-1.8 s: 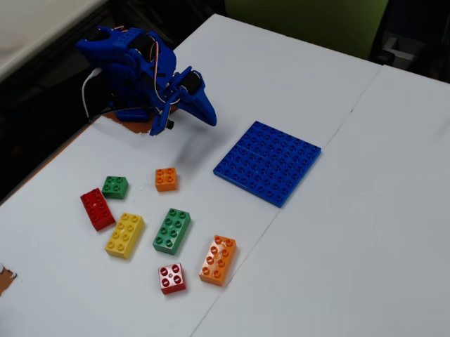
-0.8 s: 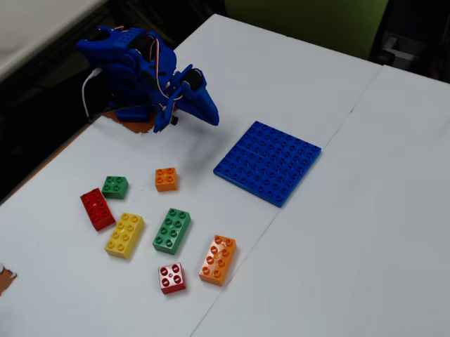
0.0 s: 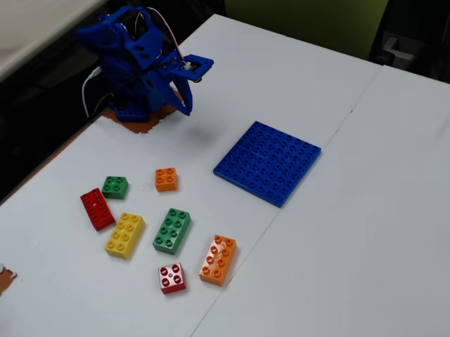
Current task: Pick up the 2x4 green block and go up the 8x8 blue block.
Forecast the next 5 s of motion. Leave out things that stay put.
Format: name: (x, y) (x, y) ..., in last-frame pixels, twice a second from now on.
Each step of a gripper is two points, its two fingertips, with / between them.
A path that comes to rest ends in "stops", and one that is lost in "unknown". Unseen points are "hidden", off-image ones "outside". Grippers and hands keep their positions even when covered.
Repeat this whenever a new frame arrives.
green 2x4 block: (172, 231) (172, 231) (172, 231) (172, 231) (172, 231) (172, 231) (171, 231) (171, 213) (180, 155) (221, 100) (260, 103)
gripper: (186, 111)/(186, 111) (192, 118)/(192, 118) (180, 161)/(201, 157) (170, 187)/(197, 191) (168, 212)/(194, 218) (156, 219)/(182, 224) (159, 231)/(181, 235) (163, 231)/(179, 234) (166, 157)/(182, 148) (210, 101)/(223, 91) (260, 114)/(273, 102)

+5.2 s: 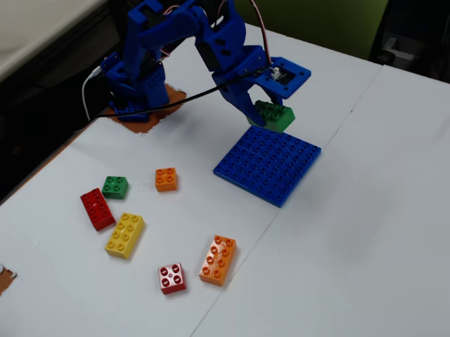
green 2x4 block: (271, 117) (269, 128) (264, 132) (263, 131) (267, 130) stops
gripper: (265, 127)/(278, 116) (263, 139)/(276, 128) (259, 141)/(271, 130) (259, 140)/(270, 129) (263, 139)/(273, 128) stops

